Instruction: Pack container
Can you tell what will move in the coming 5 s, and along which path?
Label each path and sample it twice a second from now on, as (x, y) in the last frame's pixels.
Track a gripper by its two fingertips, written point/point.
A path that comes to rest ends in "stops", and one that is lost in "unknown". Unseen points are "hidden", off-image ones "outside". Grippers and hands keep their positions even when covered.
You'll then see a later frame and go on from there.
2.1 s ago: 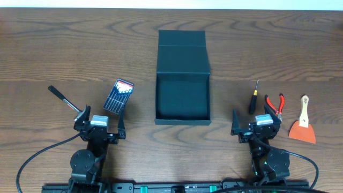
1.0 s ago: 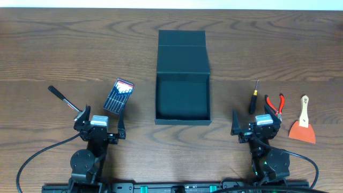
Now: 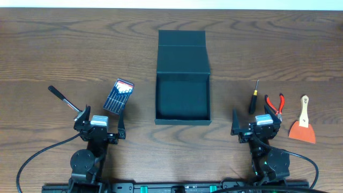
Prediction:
robot's left gripper: (91, 107)/(121, 111) (91, 107)/(120, 111) (87, 102)/(117, 104) (94, 88)/(124, 91) (93, 91)/(123, 93) stops
robot's right gripper: (234, 110)/(264, 106) (234, 109)/(263, 105) (234, 106)/(261, 106) (246, 94)/(277, 99) (245, 80)/(273, 89) (241, 89)/(265, 98) (244, 89)/(267, 98) (241, 90)/(265, 98) (239, 93)/(260, 102) (243, 96)/(256, 101) (246, 97)/(253, 100)

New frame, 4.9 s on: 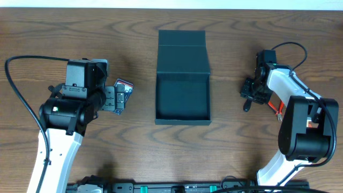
black and yellow screwdriver: (251, 98) (249, 97) (249, 95) (241, 85) (194, 84) (183, 97) (182, 104) (181, 109) stops
robot's left gripper: (91, 90)/(122, 92) (91, 90)/(122, 92) (91, 90)/(122, 92) (85, 89)/(116, 90) (80, 90)/(112, 89) stops
robot's right gripper: (245, 97)/(253, 100) (247, 97)/(251, 99) (248, 96)/(251, 97) (237, 81)/(241, 81) (194, 90)/(196, 87) (186, 102)/(187, 99) (185, 110)/(187, 103) (181, 113)/(189, 93) (228, 56)/(259, 52) (275, 91)/(305, 93) (263, 100)/(288, 97)

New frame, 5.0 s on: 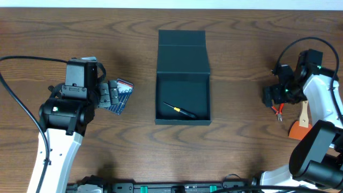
red-handled pliers: (276, 107) (276, 107) (276, 107) (277, 107) (277, 108) (275, 108) (273, 109) (258, 80) (186, 70) (182, 97) (180, 101)
robot's left gripper: (79, 90)/(111, 88) (79, 90)/(111, 88) (79, 90)/(111, 88) (79, 90)/(111, 88) (79, 90)/(111, 88) (79, 90)/(111, 88) (79, 90)/(111, 88) (76, 92)/(108, 89) (75, 96)/(108, 94) stops
robot's right gripper: (263, 100)/(288, 97) (256, 106)/(278, 102) (255, 110)/(274, 106) (259, 112)/(278, 107) (263, 111)/(276, 108) (267, 110)/(272, 109) (268, 109)/(270, 109) (251, 77)/(252, 77) (187, 75)/(187, 74) (184, 100)/(184, 99) (180, 105)/(181, 100)

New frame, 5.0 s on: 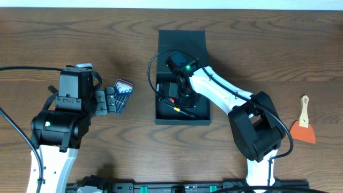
orange scraper with wooden handle: (303, 122) (303, 122) (303, 122) (303, 122) (303, 122) (303, 122) (303, 122) (303, 122) (303, 122) (303, 123) (289, 112)
robot's right gripper: (180, 105)/(181, 100) (182, 107)/(188, 87) (226, 44)/(258, 34) (332, 75)/outside (308, 102)/(334, 116) (301, 106)/(323, 116) (294, 109)/(318, 118) (295, 107)/(316, 114) (300, 110)/(310, 113) (304, 111)/(307, 112) (286, 100)/(288, 101)

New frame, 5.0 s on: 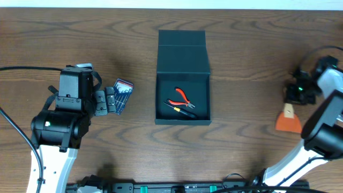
orange scraper with wooden handle: (289, 112) (251, 103) (213, 93) (189, 86) (187, 89) (186, 95) stops
robot's left gripper: (75, 96)/(108, 94) (75, 96)/(108, 94) (75, 96)/(108, 94) (75, 96)/(108, 94) (75, 96)/(108, 94) (75, 96)/(108, 94) (80, 95)/(112, 95) (94, 70)/(121, 79) (105, 86)/(126, 97) (107, 83)/(128, 92) (108, 89)/(129, 98)
robot's right gripper: (286, 100)/(288, 101) (235, 45)/(238, 43) (181, 73)/(182, 70) (177, 83)/(178, 80) (177, 86)/(177, 84) (177, 97)/(179, 85) (174, 81)/(185, 58) (258, 24)/(290, 24) (297, 29)/(327, 42) (288, 42)/(315, 54) (286, 44)/(313, 55)

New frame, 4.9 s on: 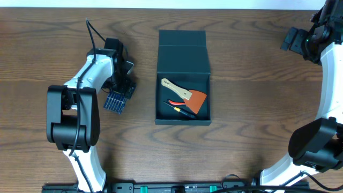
blue precision screwdriver set case: (118, 96) (118, 96) (118, 96) (114, 64) (169, 77) (178, 91) (178, 94) (177, 106) stops
robot's left gripper: (108, 87)/(129, 96) (111, 91)/(128, 98) (113, 92)/(125, 96) (108, 55)/(123, 61) (165, 60)/(173, 75) (177, 80)/(182, 93) (177, 79)/(183, 97) (172, 80)/(180, 100) (77, 44)/(109, 56) (17, 83)/(43, 64) (40, 97)/(59, 78)
robot's right gripper: (286, 44)/(313, 55) (286, 44)/(313, 55) (286, 45)/(313, 56) (285, 46)/(313, 57) (284, 50)/(312, 61) (284, 50)/(311, 61) (284, 50)/(311, 61) (284, 50)/(312, 61) (284, 50)/(312, 61) (283, 52)/(311, 62) (282, 55)/(311, 64)

